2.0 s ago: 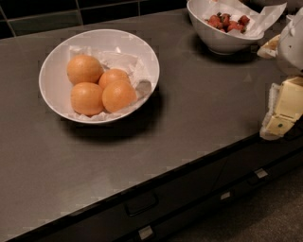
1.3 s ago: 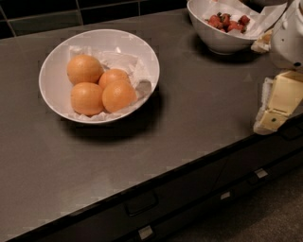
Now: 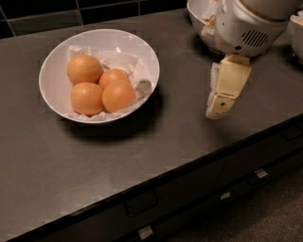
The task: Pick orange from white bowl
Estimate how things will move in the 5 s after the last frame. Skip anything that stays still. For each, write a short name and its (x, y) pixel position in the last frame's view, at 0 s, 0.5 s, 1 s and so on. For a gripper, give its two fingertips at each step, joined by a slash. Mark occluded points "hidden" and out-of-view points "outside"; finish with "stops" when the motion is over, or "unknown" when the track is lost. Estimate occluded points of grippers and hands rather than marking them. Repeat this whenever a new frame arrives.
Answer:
robot gripper with yellow fingers: (212, 116)/(203, 34) (190, 111)/(184, 36) (169, 106)/(165, 38) (153, 102)/(150, 39) (143, 104)/(140, 42) (129, 106)/(128, 47) (124, 111)/(128, 55) (123, 111)/(133, 59) (124, 109)/(134, 58) (118, 109)/(129, 58) (114, 110)/(126, 60)

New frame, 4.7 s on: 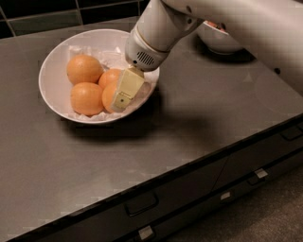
orange: (119, 96) (119, 96) (118, 96) (118, 96) (117, 96) (117, 96) (119, 96) (120, 95) (124, 94) stops
robot gripper with yellow fingers: (116, 110)/(128, 59) (113, 110)/(126, 61) (110, 111)/(124, 65) (108, 113)/(123, 69) (106, 114)/(121, 74) (105, 115)/(120, 76) (104, 116)/(123, 78) (107, 113)/(128, 81) (110, 112)/(130, 81) stops

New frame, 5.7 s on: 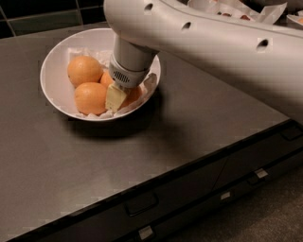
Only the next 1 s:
orange: (125, 92) (129, 84) (130, 70)
robot gripper with yellow fingers: (112, 112)/(133, 81) (114, 102)/(136, 73) (116, 90)/(138, 60)

